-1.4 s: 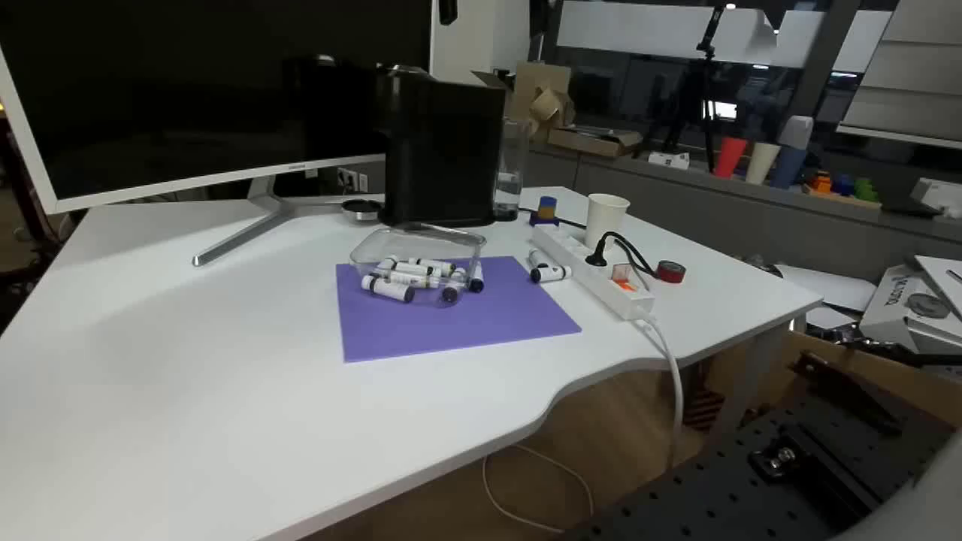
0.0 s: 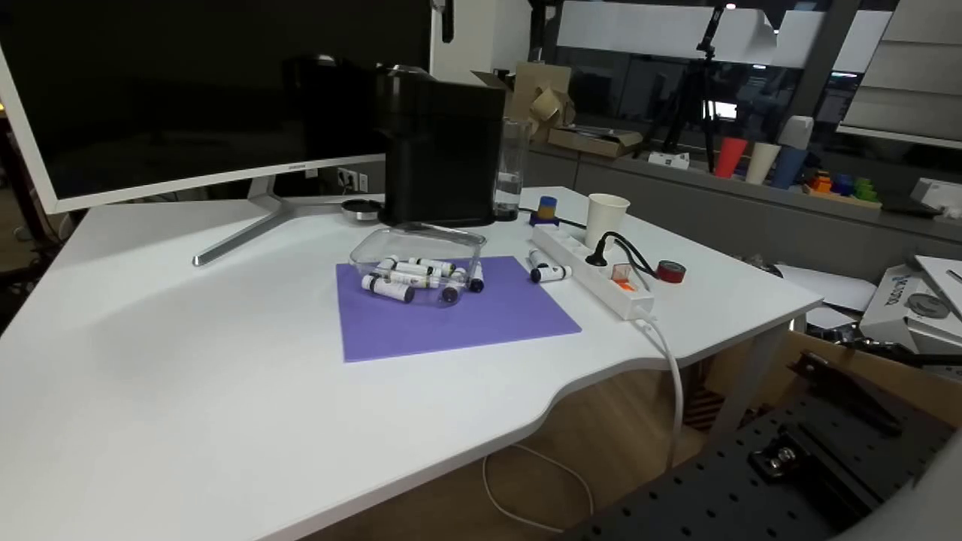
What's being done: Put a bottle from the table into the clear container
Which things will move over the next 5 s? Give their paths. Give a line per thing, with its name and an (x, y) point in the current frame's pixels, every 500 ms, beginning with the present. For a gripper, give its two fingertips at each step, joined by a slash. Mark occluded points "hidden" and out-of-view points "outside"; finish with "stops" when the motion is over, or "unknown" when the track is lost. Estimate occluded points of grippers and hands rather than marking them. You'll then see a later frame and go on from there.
gripper: (532, 49)/(453, 41) (532, 115)/(469, 108) (538, 172)/(486, 160) (532, 179)/(482, 164) (536, 216)/(496, 194) (551, 252)/(515, 227) (571, 258)/(541, 231) (577, 269)/(548, 243) (573, 273)/(544, 248) (564, 279)/(533, 255) (553, 286)/(533, 272)

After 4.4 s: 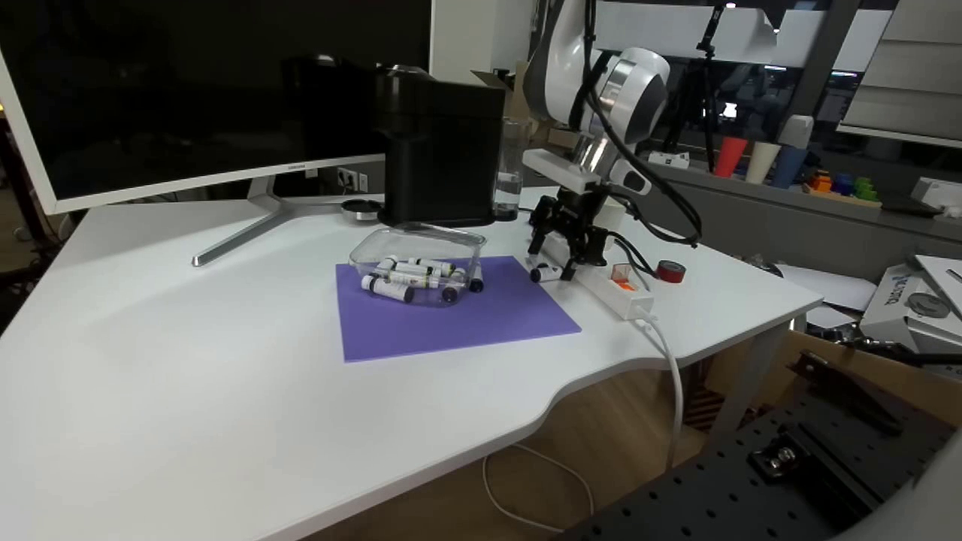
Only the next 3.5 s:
small white bottle with dark cap: (550, 274) (550, 274) (549, 267) (532, 230) (479, 185) (460, 212) (441, 239) (422, 264)
gripper: (566, 278)/(535, 254) (555, 286)/(532, 269) (548, 282)/(538, 275) (532, 238)/(520, 232) (482, 199)/(468, 195) (443, 208)/(428, 204) (434, 240)/(418, 237) (436, 260)/(411, 256)

